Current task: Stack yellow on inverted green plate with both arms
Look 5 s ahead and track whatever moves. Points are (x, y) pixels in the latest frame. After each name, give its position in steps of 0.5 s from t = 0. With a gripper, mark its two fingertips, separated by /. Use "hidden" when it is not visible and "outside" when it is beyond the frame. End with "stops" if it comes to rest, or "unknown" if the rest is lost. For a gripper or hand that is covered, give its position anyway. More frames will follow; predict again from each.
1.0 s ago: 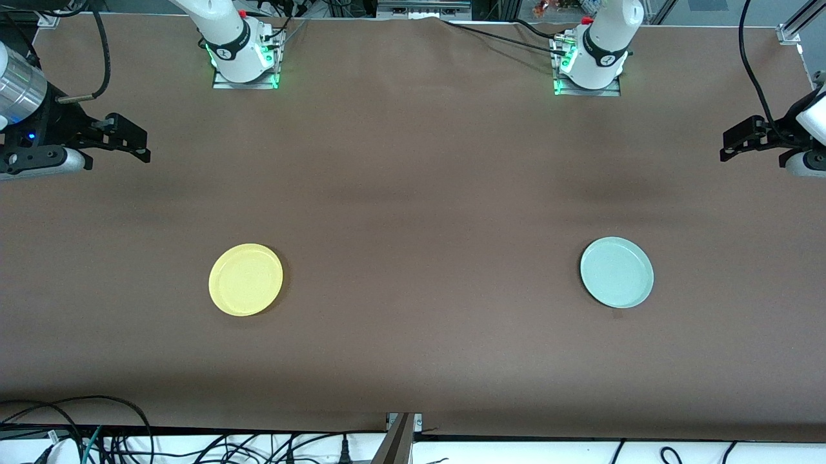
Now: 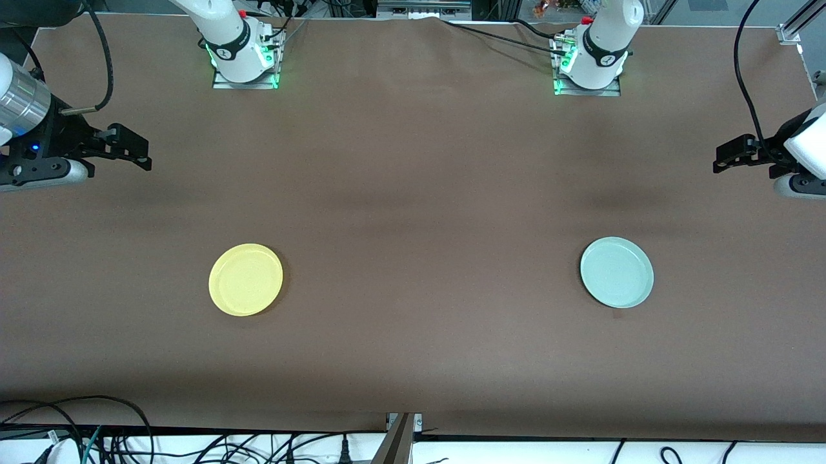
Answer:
pale green plate: (617, 272) (617, 272) (617, 272) (617, 272) (617, 272) (613, 273) (606, 276) (594, 277) (561, 267) (522, 252) (499, 238)
robot's left gripper: (717, 167)/(769, 172) (692, 192)/(738, 197) (670, 248)/(711, 258) (664, 273)/(699, 290) (640, 275)/(668, 289) (646, 280)/(652, 283) (645, 288)/(646, 288) (632, 296)/(633, 297) (596, 284)/(597, 284) (538, 253)/(539, 253) (513, 229)/(514, 229)
robot's right gripper: (94, 173)/(147, 166) (101, 180)/(152, 174) (104, 183)/(155, 177) (109, 188)/(158, 182) (110, 190)/(160, 184) (116, 195)/(165, 190) (137, 233)/(182, 227) (170, 275)/(207, 270) (188, 286)/(216, 282) (194, 287)/(214, 284) (203, 287)/(210, 286)

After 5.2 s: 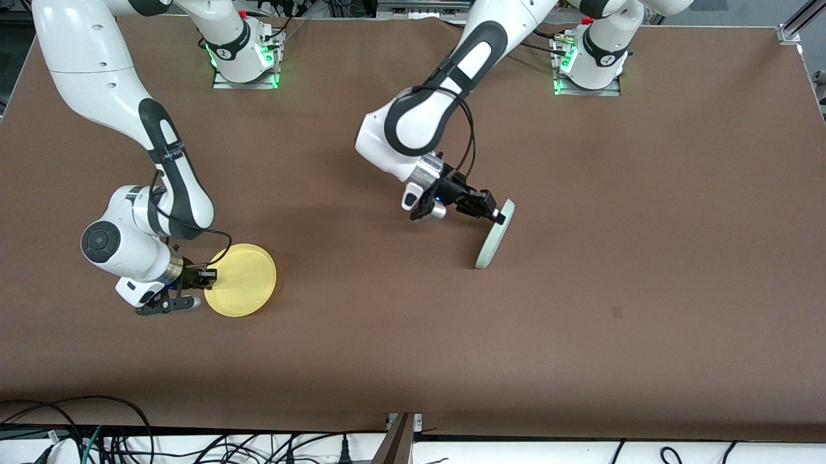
yellow plate: (240, 280) (238, 283) (270, 279) (308, 274) (379, 255) (463, 229) (462, 224) stops
pale green plate: (496, 233) (469, 225) (463, 227) (461, 230) hidden hidden (461, 231) stops
robot's left gripper: (504, 221)/(504, 221) (458, 205)/(469, 204) (410, 199)/(444, 200) (509, 250)/(555, 248) (622, 248)/(672, 255) (667, 185)/(723, 189) (699, 162)/(757, 166) (704, 172)/(758, 174) (703, 172)/(757, 175) (707, 172)/(761, 175) (700, 164)/(755, 169)
robot's right gripper: (205, 287)/(208, 287) (201, 288)/(203, 288) (194, 287)/(195, 286) (249, 282)/(250, 282) (372, 257)/(373, 257) (426, 230)/(427, 230) (425, 225)/(426, 225) (429, 223)/(431, 222) (420, 227)/(433, 227) (369, 246)/(404, 249) (256, 215)/(297, 219)

